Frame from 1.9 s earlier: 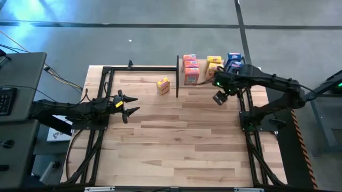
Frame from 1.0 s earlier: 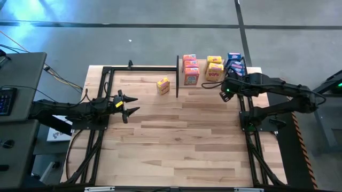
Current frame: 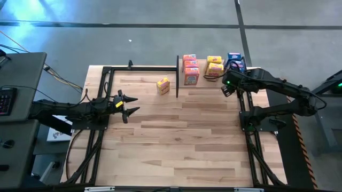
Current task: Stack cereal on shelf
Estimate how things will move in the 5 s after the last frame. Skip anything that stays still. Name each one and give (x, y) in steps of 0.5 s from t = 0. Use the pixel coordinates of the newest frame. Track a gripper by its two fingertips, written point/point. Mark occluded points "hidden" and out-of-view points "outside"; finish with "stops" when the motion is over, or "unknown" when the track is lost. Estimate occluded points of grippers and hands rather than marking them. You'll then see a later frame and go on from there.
robot's left gripper: (138, 100)/(140, 107) (138, 100)/(140, 107) (138, 100)/(140, 107) (138, 100)/(140, 107) (138, 100)/(140, 107) (138, 100)/(140, 107) (138, 100)/(140, 107) (138, 100)/(140, 107) (137, 97)/(139, 103) (136, 90)/(137, 98) (139, 82)/(144, 89)
robot's right gripper: (230, 85)/(239, 80) (225, 84)/(233, 78) (233, 86)/(239, 79) (225, 99)/(227, 90) (215, 109)/(216, 101) (213, 111)/(214, 103) (213, 113)/(214, 105) (214, 112)/(214, 104) (214, 116)/(214, 107) (215, 119)/(213, 110) (215, 119)/(213, 111)

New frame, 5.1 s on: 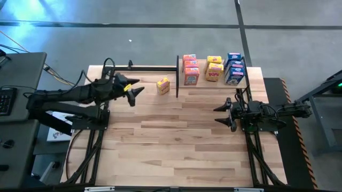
robot's left gripper: (140, 80)/(144, 87) (146, 74)/(151, 80) (153, 75)/(158, 81) (156, 78)/(161, 84) (157, 79)/(163, 86) (158, 80)/(163, 87) (158, 81)/(164, 88) (160, 84)/(163, 88) (160, 86)/(163, 89) (157, 85)/(160, 89) (163, 86)/(165, 91)

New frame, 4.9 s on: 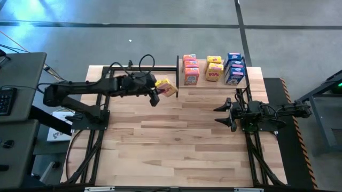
yellow Pops cereal box: (166, 87) (180, 87) (189, 92) (191, 104) (189, 108) (188, 109) stops
robot's left gripper: (162, 85)/(164, 89) (175, 84)/(177, 90) (183, 89)/(185, 95) (190, 102)/(190, 107) (189, 107)/(189, 112) (186, 107)/(186, 113) (185, 108)/(186, 113) (185, 106)/(186, 114) (181, 103)/(182, 111) (166, 102)/(167, 111) (147, 105)/(146, 114)

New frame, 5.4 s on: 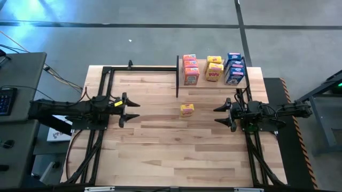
robot's right gripper: (215, 119)/(213, 111) (215, 119)/(213, 111) (215, 119)/(213, 111) (215, 119)/(213, 111) (214, 117)/(213, 109) (219, 110)/(218, 100) (221, 97)/(223, 87) (206, 100)/(209, 89) (195, 103)/(196, 93) (190, 109)/(191, 100) (188, 113)/(188, 104)

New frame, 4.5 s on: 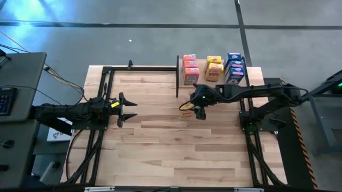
yellow Pops cereal box: (187, 110) (187, 110) (187, 110) (188, 111) (190, 112) (195, 109) (207, 99) (215, 90) (216, 84) (215, 81) (214, 80)
robot's right gripper: (190, 109)/(191, 100) (188, 113)/(188, 104) (188, 112)/(188, 105) (188, 110)/(188, 105) (190, 112)/(190, 107) (194, 110)/(194, 105) (210, 101)/(211, 96) (217, 90)/(218, 85) (217, 84)/(218, 79) (216, 82)/(217, 77) (216, 82)/(216, 76)

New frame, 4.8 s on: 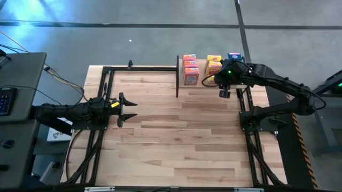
robot's right gripper: (215, 82)/(216, 77) (215, 82)/(216, 76) (215, 82)/(216, 75) (215, 80)/(217, 73) (215, 80)/(217, 73) (216, 79)/(218, 70) (217, 77)/(220, 68) (215, 81)/(217, 72) (208, 95)/(208, 86) (213, 105)/(213, 95) (217, 109)/(217, 100)

